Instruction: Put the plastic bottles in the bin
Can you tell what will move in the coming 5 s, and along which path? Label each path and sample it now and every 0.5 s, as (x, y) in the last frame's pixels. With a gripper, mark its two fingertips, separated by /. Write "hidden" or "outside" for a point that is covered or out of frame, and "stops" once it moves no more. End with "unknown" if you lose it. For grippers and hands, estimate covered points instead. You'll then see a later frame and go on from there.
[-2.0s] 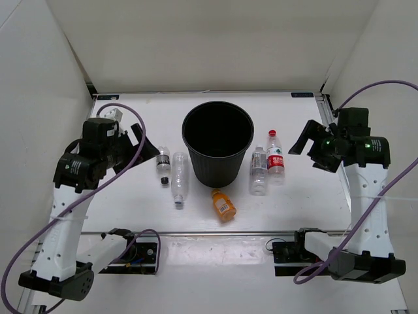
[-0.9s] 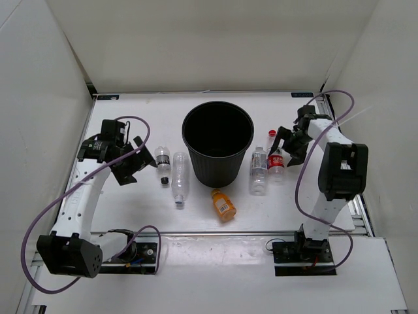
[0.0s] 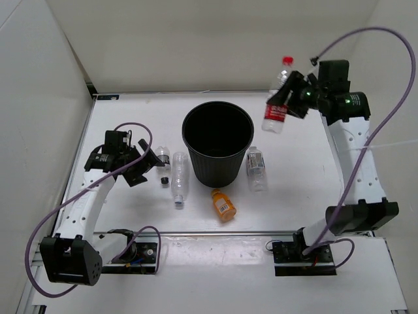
clear bottle with red label and red cap: (278, 96) (212, 132) (215, 139) (219, 146) (220, 152) (220, 152) stops
small clear bottle with black cap: (163, 166) (163, 166) (163, 166) (162, 163) (162, 162) (160, 145) (168, 91) (208, 131) (211, 143) stops
clear bottle with blue label and white cap: (256, 170) (256, 170) (256, 170) (256, 170) (256, 170) (256, 170) (256, 170) (256, 170) (256, 170) (262, 171) (287, 78)
robot's left gripper: (147, 178)/(163, 164) (150, 176)/(165, 163) (163, 169)/(181, 159) (159, 167)/(178, 159) (150, 162)/(169, 154) (151, 165)/(163, 160) (151, 98)/(164, 91) (209, 108)/(230, 106) (160, 115)/(184, 107) (137, 168)/(157, 156) (154, 179)/(170, 166)
robot's right gripper: (268, 102)/(281, 109) (205, 120)/(226, 123) (231, 110)/(252, 113) (230, 118)/(251, 121) (228, 121)/(249, 124) (232, 126)/(252, 130) (241, 137)/(261, 144) (259, 127)/(278, 138) (255, 161)/(275, 170) (254, 172)/(268, 176) (272, 82)/(289, 90)

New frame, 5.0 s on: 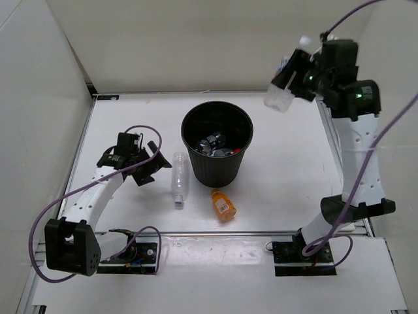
clear bottle with blue label and white cap: (288, 76) (213, 122) (212, 142) (212, 143) (212, 143) (214, 144) (214, 145) (213, 143) (212, 139) stops
tall clear unlabelled bottle: (180, 178) (180, 178) (178, 179) (163, 115) (192, 106) (219, 137) (217, 143) (215, 140) (212, 137) stops
orange bottle: (223, 205) (223, 205) (223, 205) (223, 205) (223, 205) (223, 205) (223, 205) (223, 205) (228, 201) (227, 157) (219, 123)
robot's left gripper: (154, 179)/(170, 166) (162, 179)/(179, 169) (172, 181)/(186, 174) (155, 140)/(166, 132) (201, 81)/(217, 77) (178, 97)/(203, 92) (130, 142)/(153, 133) (123, 153)/(146, 143) (123, 163)/(146, 153) (126, 174)/(147, 162) (125, 167)/(146, 155)
robot's right gripper: (272, 82)/(289, 90) (209, 115)/(231, 116) (236, 100)/(260, 103) (251, 115)/(274, 121) (262, 120)/(283, 131) (252, 146)/(272, 149) (231, 206)/(248, 196) (217, 208)/(234, 197) (226, 217)/(238, 210) (226, 146)/(241, 138) (224, 118)/(249, 116)

